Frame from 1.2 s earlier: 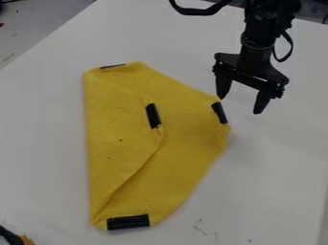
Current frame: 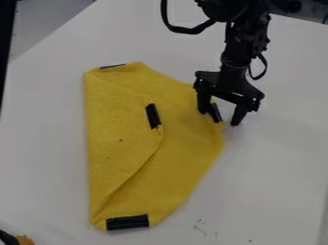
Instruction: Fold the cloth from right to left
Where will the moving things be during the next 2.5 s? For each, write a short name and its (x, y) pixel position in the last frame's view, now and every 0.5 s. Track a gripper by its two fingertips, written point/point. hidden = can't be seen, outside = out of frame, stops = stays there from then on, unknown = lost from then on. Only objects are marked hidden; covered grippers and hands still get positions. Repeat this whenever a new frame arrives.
yellow cloth with black taped corners: (144, 142) (143, 142) (141, 141) (137, 144) (134, 148) (131, 149)
black robot gripper: (203, 114)/(234, 125) (208, 117)/(223, 122) (204, 108)/(210, 108) (175, 112)/(181, 113) (148, 129)/(155, 129) (128, 122)/(142, 124)

